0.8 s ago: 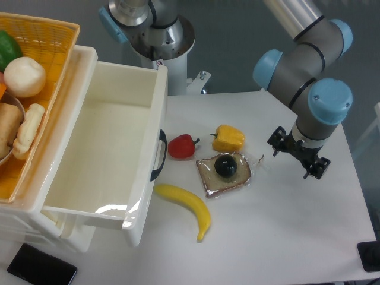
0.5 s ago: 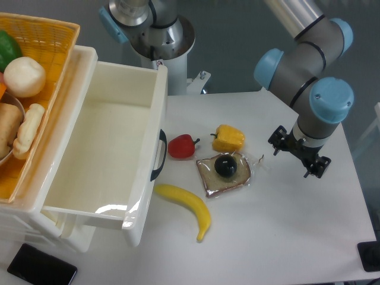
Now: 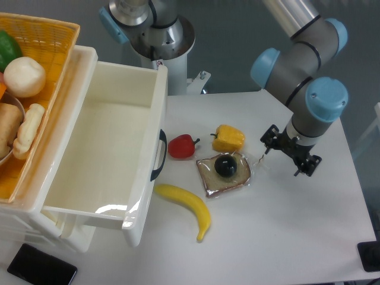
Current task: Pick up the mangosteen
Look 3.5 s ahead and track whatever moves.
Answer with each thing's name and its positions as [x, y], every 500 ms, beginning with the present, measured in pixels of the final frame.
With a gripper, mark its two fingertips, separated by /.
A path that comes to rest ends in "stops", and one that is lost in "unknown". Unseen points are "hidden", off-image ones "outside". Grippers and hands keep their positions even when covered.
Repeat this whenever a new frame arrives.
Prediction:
gripper: [296, 173]/[270, 153] [271, 161]/[245, 142] [245, 167]/[220, 148] [241, 168]/[216, 149] [241, 171]/[216, 152] [243, 172]/[219, 154] [236, 177]/[214, 160] [229, 173]/[222, 168]

